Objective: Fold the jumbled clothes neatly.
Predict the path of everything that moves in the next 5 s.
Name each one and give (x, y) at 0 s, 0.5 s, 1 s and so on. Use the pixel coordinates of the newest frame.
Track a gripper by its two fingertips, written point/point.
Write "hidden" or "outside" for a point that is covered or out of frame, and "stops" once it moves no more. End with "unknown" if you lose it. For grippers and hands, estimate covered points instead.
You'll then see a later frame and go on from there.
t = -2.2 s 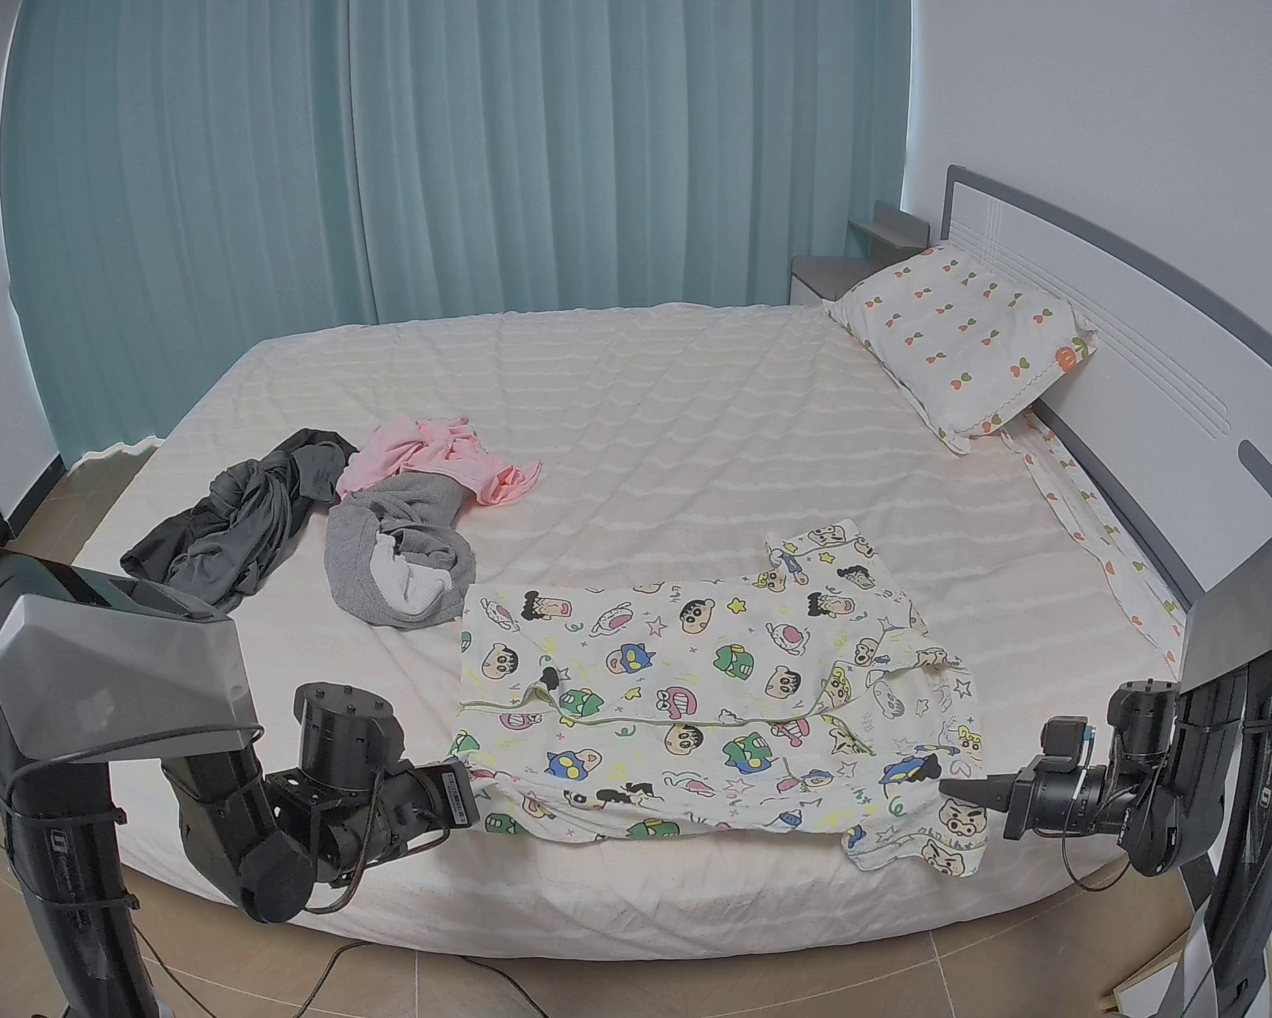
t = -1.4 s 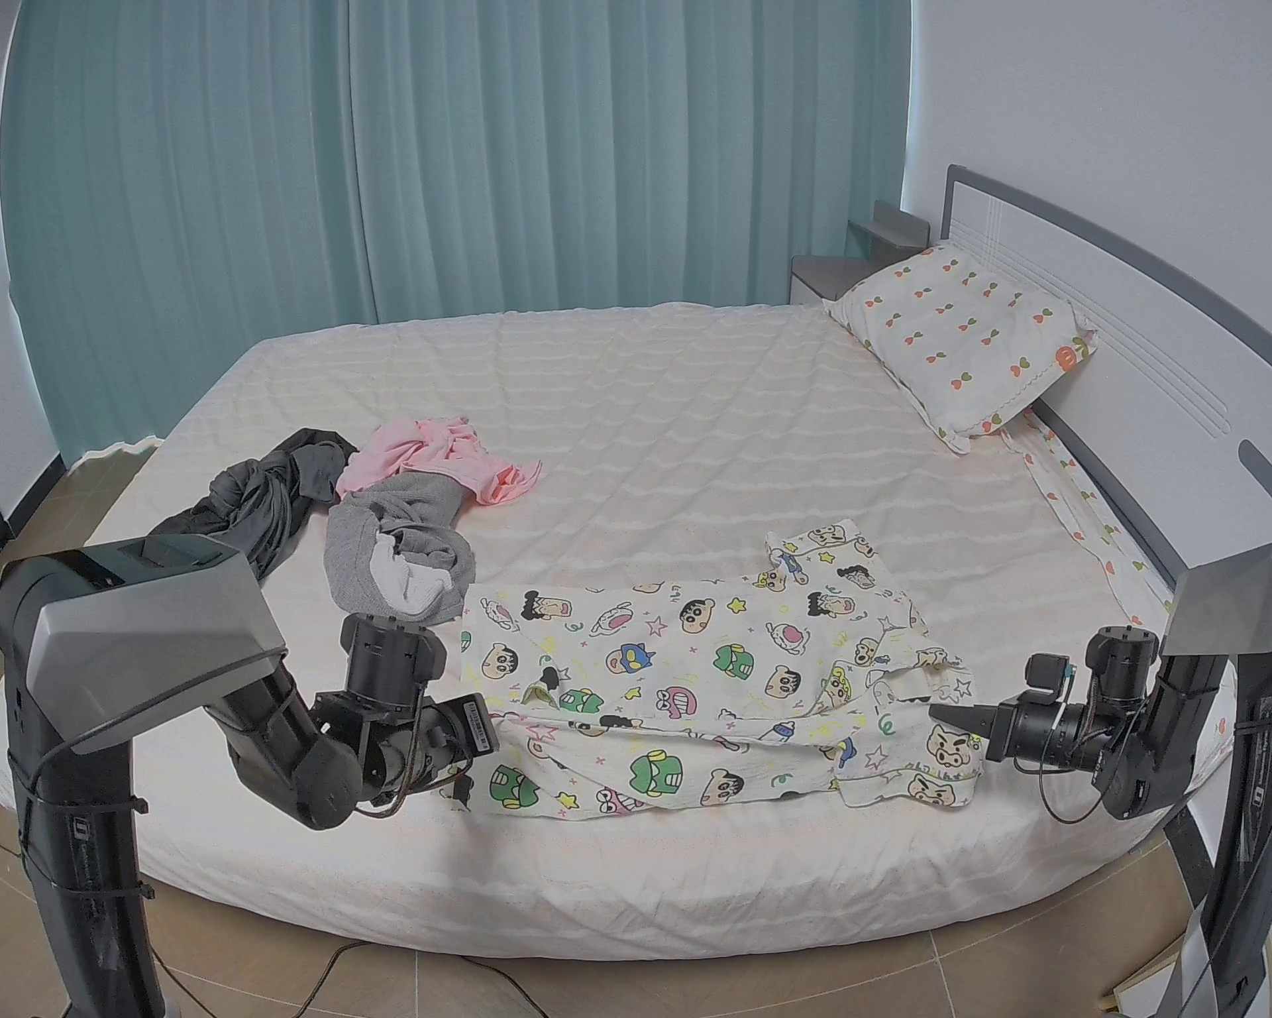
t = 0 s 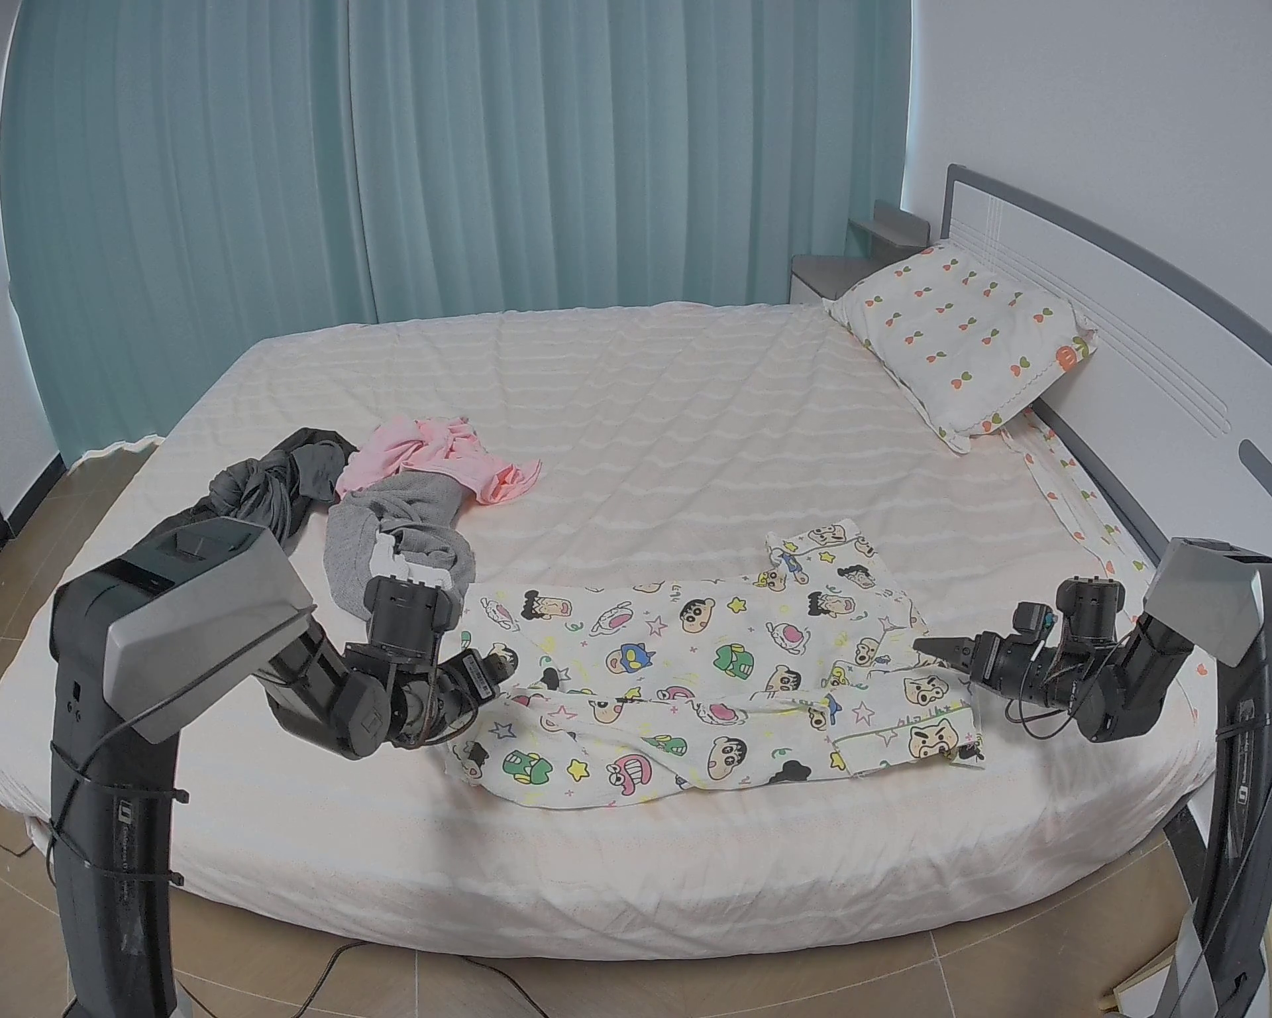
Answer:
white cartoon-print shirt: (719, 682) (719, 682) (719, 702) (719, 746) (719, 756) (719, 765) (719, 775) (720, 797) stops
robot's left gripper: (433, 712)/(505, 672) (415, 711)/(474, 644) (416, 752)/(439, 662) (427, 779)/(446, 689) (429, 787)/(450, 700) (431, 782)/(451, 695) (433, 783)/(453, 697) (425, 768)/(449, 686) (424, 712)/(482, 658) (441, 731)/(509, 698) (434, 741)/(502, 708)
robot's right gripper: (926, 637)/(962, 660) (973, 599)/(1000, 656) (971, 639)/(991, 699) (948, 685)/(973, 743) (944, 697)/(971, 754) (941, 703)/(968, 760) (938, 706)/(966, 763) (938, 708)/(966, 763) (938, 708)/(967, 763) (934, 712)/(965, 765) (931, 718)/(963, 769)

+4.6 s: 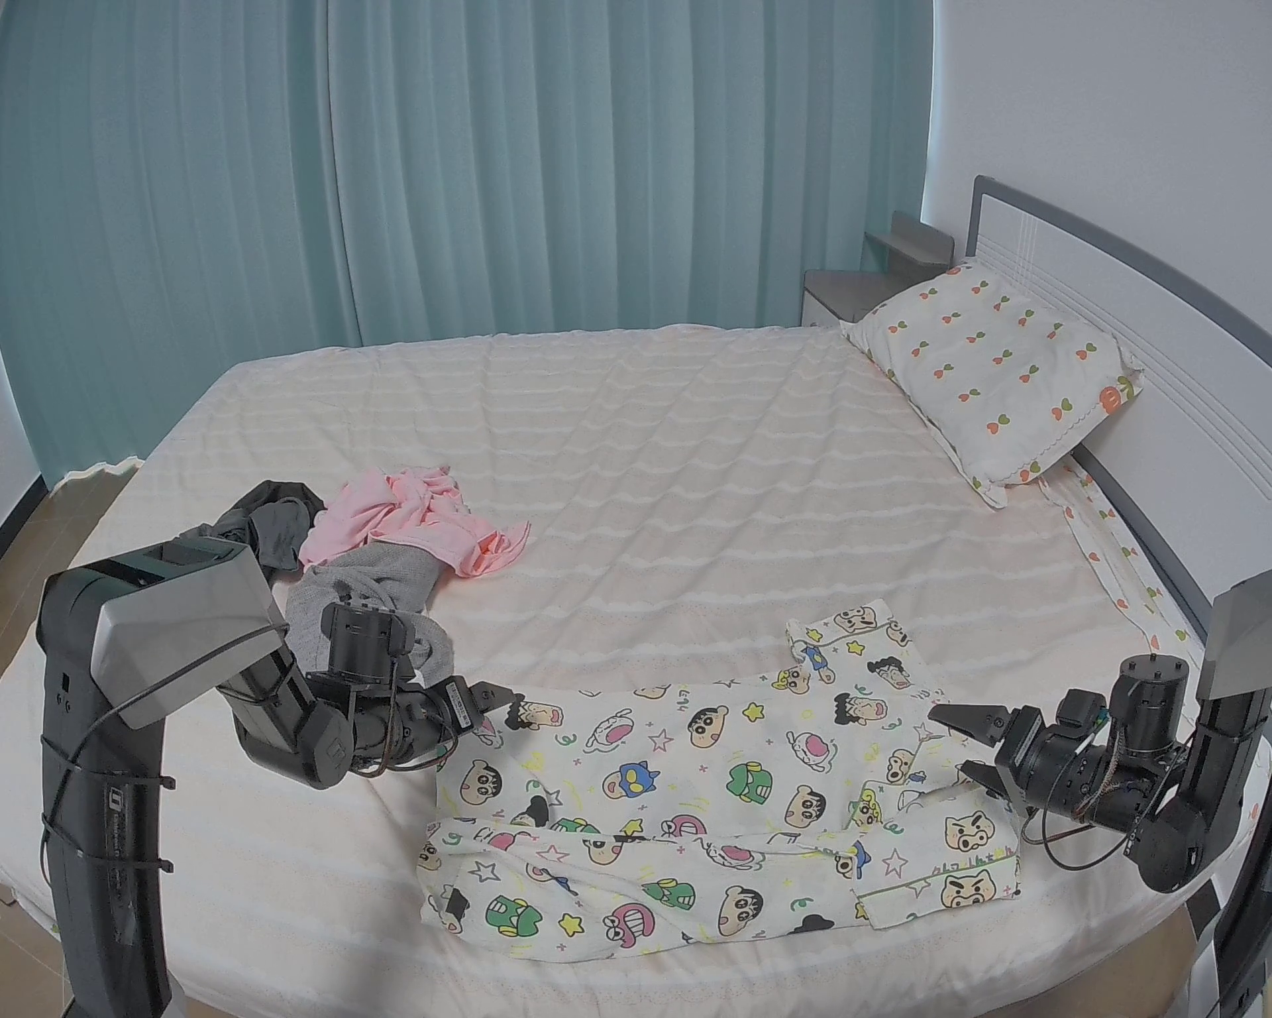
white cartoon-print shirt: (721, 801) (721, 801) (721, 801) (721, 801) (721, 800) (721, 799) (721, 798) (720, 788) (718, 773) (718, 774) (717, 793)
robot's left gripper: (440, 734)/(507, 701) (433, 739)/(500, 707) (461, 718)/(485, 708) (471, 696)/(473, 694) (467, 677)/(469, 675) (465, 678)/(467, 676) (465, 678)/(467, 676) (449, 670)/(451, 669) (436, 644)/(439, 643) (431, 661)/(434, 661) (438, 695)/(442, 694)
robot's right gripper: (934, 713)/(964, 766) (930, 720)/(962, 770) (928, 702)/(963, 748) (914, 622)/(958, 665) (901, 616)/(955, 642) (864, 652)/(919, 672) (885, 660)/(887, 661) (900, 623)/(903, 624) (919, 606)/(922, 607) (922, 613)/(924, 614) (931, 642)/(933, 642)

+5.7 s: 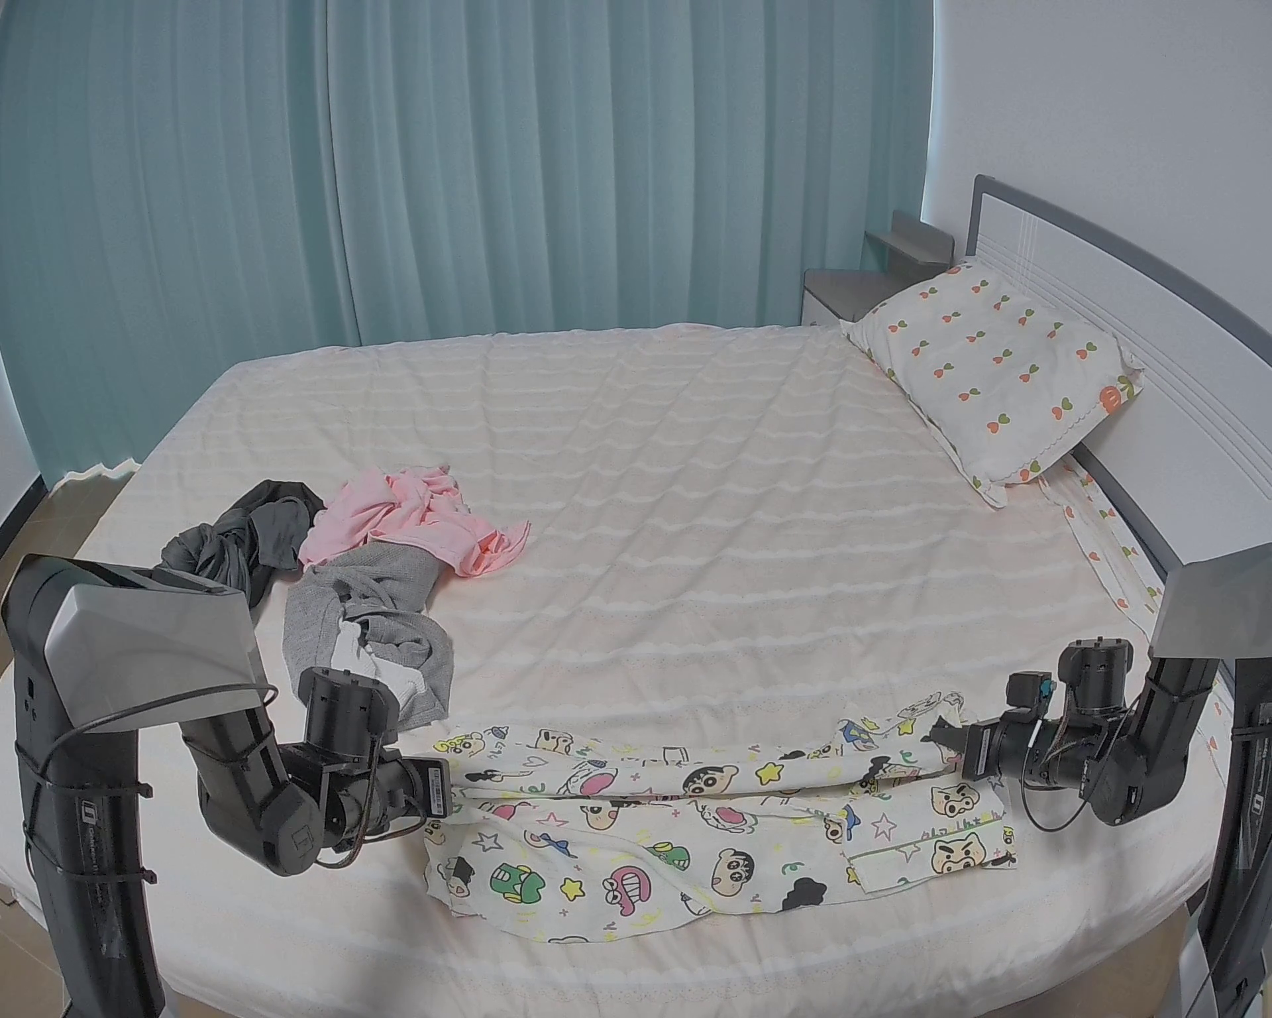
robot's left gripper: (426, 777)/(429, 777) (413, 808)/(459, 812) (379, 813)/(456, 793) (388, 788)/(422, 716) (387, 788)/(425, 726) (391, 805)/(430, 744) (391, 806)/(431, 745) (390, 806)/(431, 746) (392, 821)/(447, 776) (393, 863)/(472, 852) (432, 870)/(475, 867)
robot's right gripper: (935, 736)/(937, 736) (925, 772)/(943, 767) (952, 756)/(1007, 747) (920, 667)/(967, 687) (853, 687)/(896, 721) (872, 712)/(914, 748) (886, 724)/(933, 752) (897, 702)/(944, 725) (906, 688)/(954, 707) (898, 698)/(947, 716) (896, 701)/(945, 718)

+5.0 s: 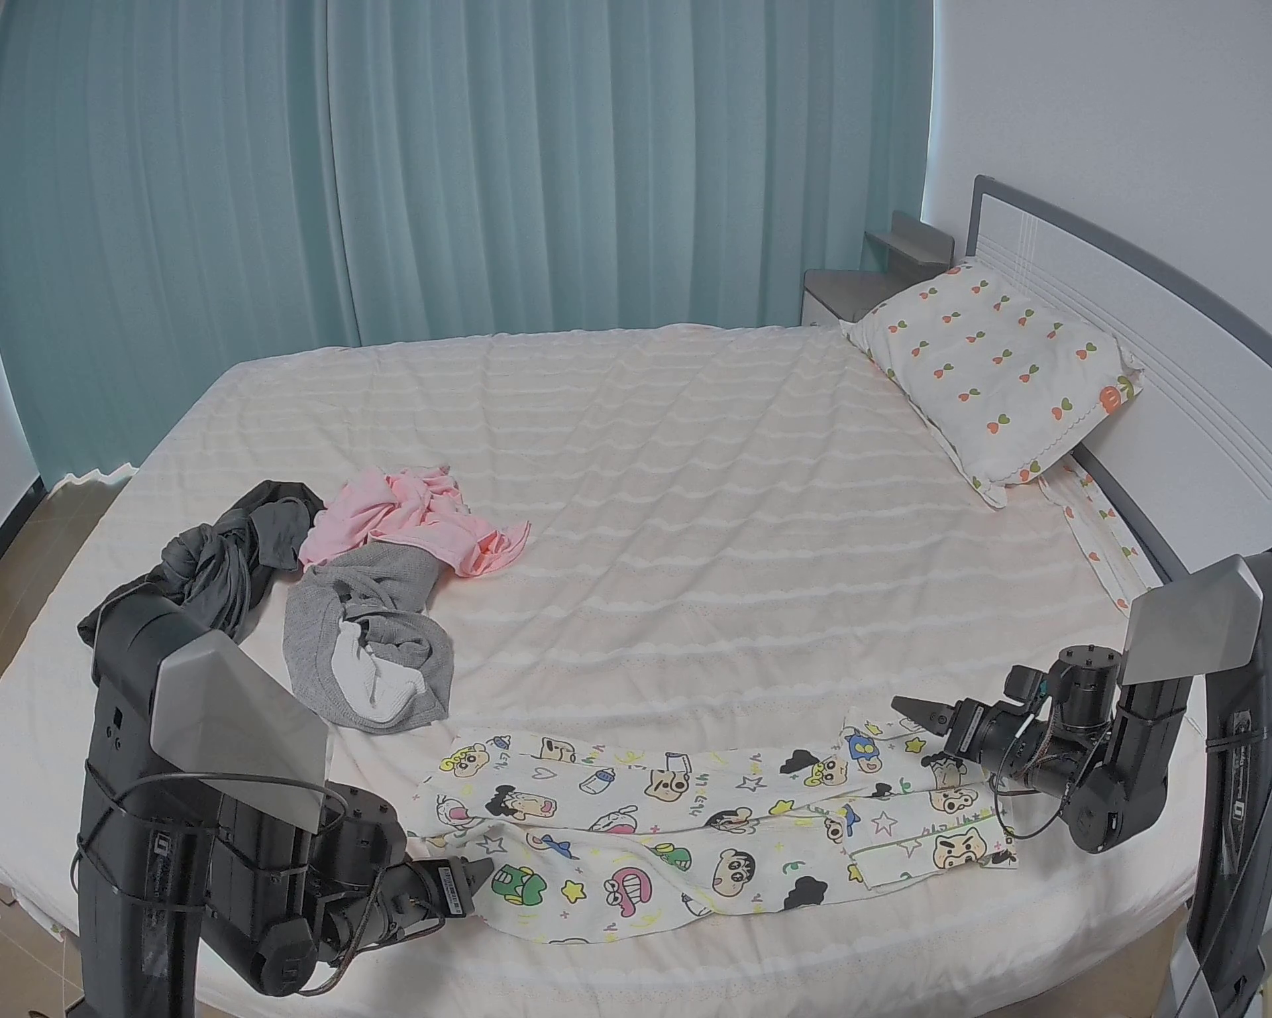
white cartoon-print shirt: (712, 827) (710, 829) (708, 830) (708, 831) (708, 831) (708, 831) (681, 827) (638, 820) (552, 803) (495, 793) (526, 794)
robot's left gripper: (432, 870)/(475, 867) (427, 888)/(432, 888) (393, 896)/(453, 901) (384, 869)/(460, 852) (405, 815)/(484, 802) (447, 821)/(508, 821) (460, 814)/(465, 814) (375, 761)/(379, 760) (274, 709)/(278, 708) (227, 651)/(231, 648) (465, 653)/(471, 651)

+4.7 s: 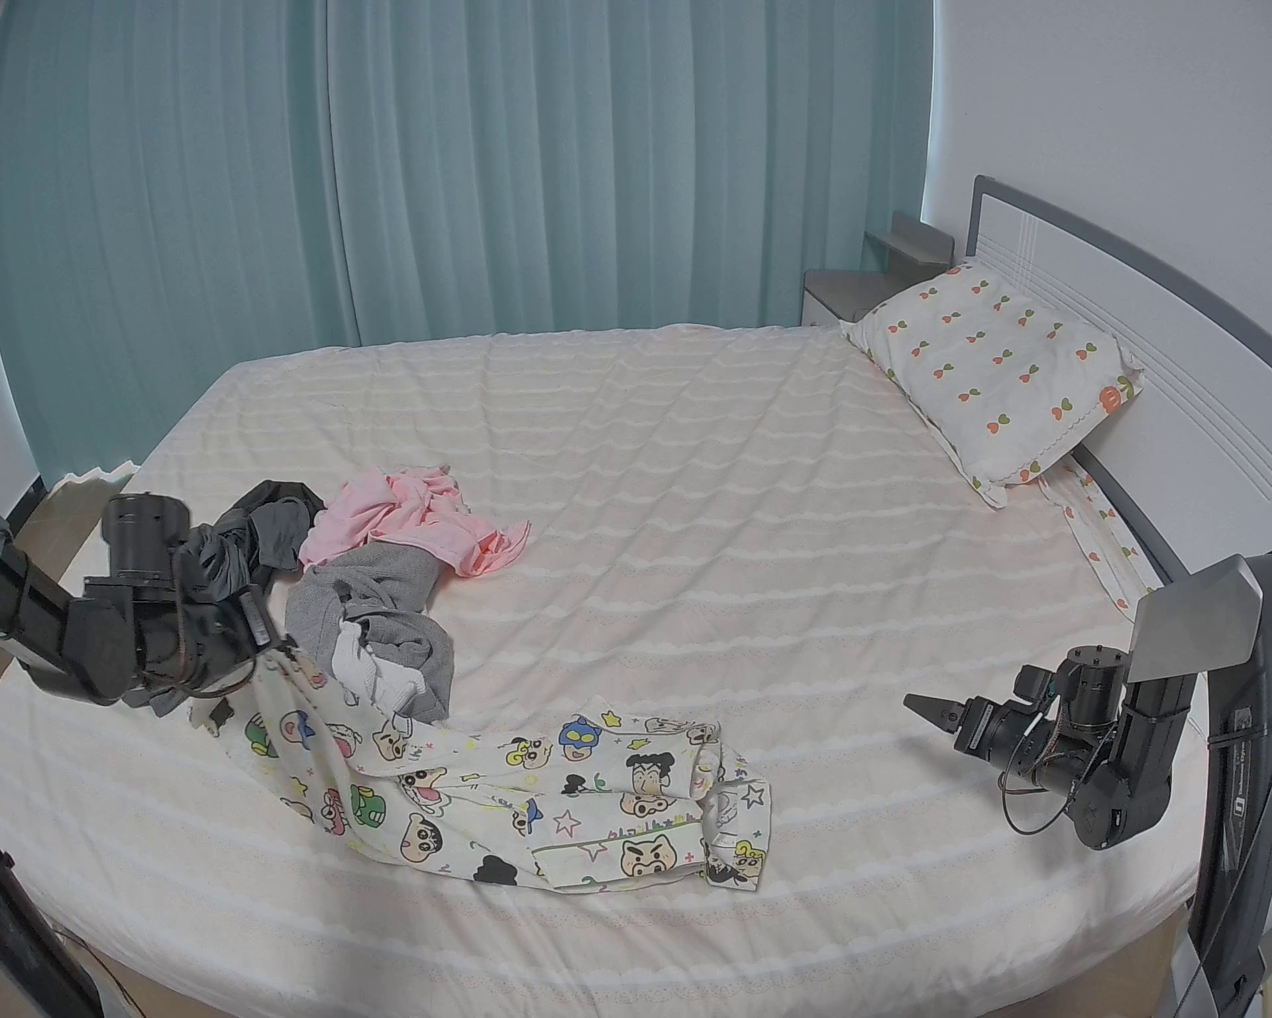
white cartoon-print shirt: (489, 793) (551, 795) (592, 799) (594, 803) (595, 789) (596, 775) (596, 770) (631, 770) (710, 766) (803, 766) (819, 775)
robot's left gripper: (294, 640)/(298, 637) (574, 678)/(580, 677) (589, 712)/(694, 685) (442, 761)/(521, 706) (375, 793)/(405, 720) (375, 818)/(407, 747) stops
robot's right gripper: (909, 699)/(956, 718) (909, 699)/(956, 718) (907, 702)/(955, 720) (896, 709)/(945, 727) (879, 716)/(922, 749) (873, 716)/(916, 747) (874, 713)/(917, 744) (876, 705)/(919, 737) (871, 650)/(917, 682) (830, 641)/(891, 646) (816, 693)/(884, 668)

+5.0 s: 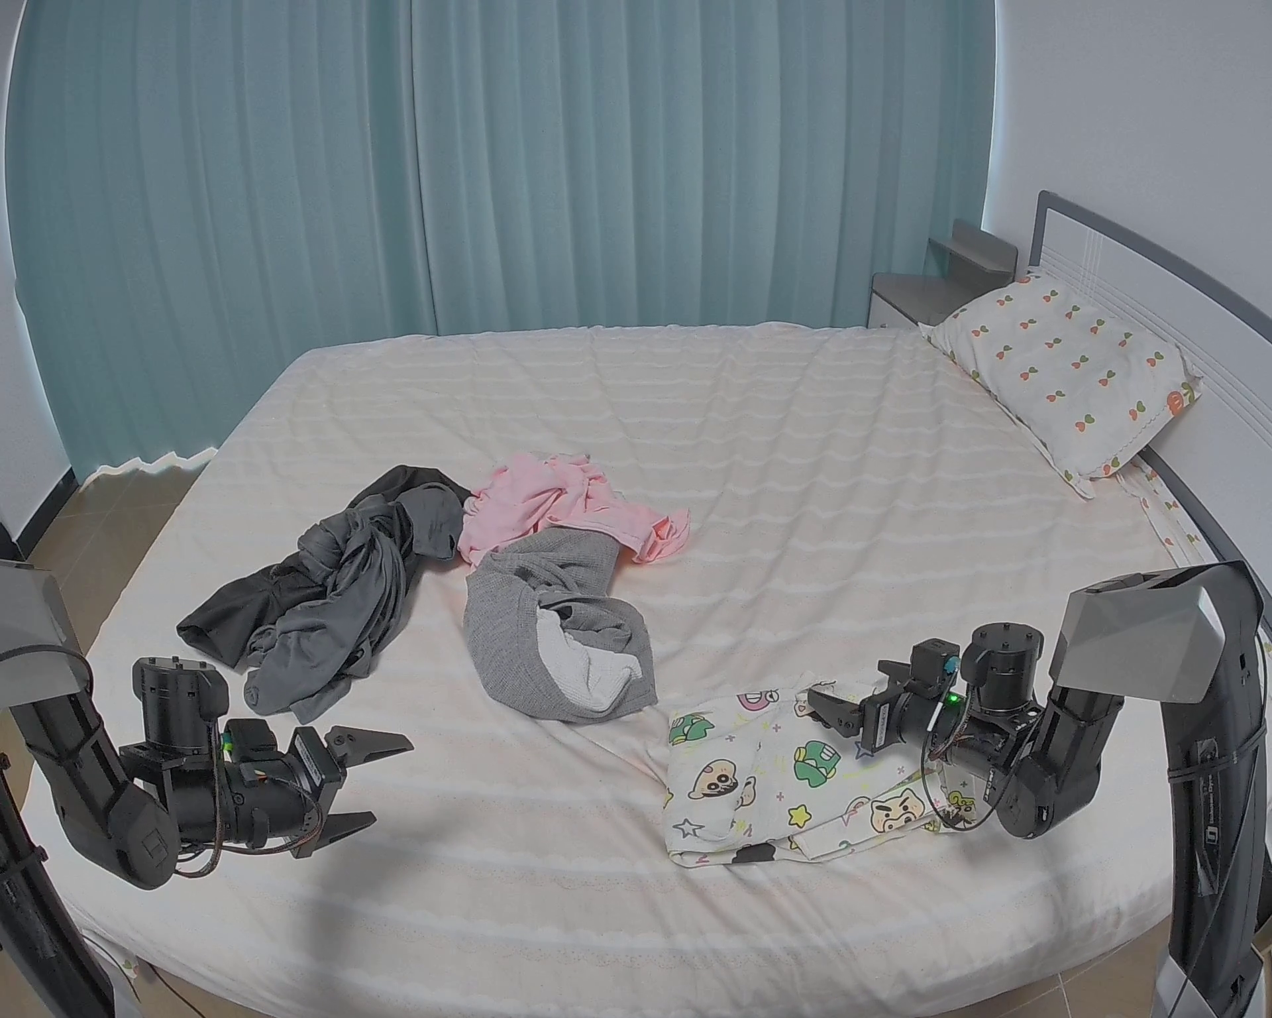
robot's right gripper: (816, 693)/(884, 668) (858, 679)/(861, 677) (858, 703)/(861, 701) (808, 691)/(872, 658) (796, 700)/(856, 666) (830, 704)/(833, 702) (869, 742)/(871, 740) (951, 808)/(953, 807) (978, 822)/(980, 820) (904, 757)/(962, 719) (811, 695)/(870, 694)

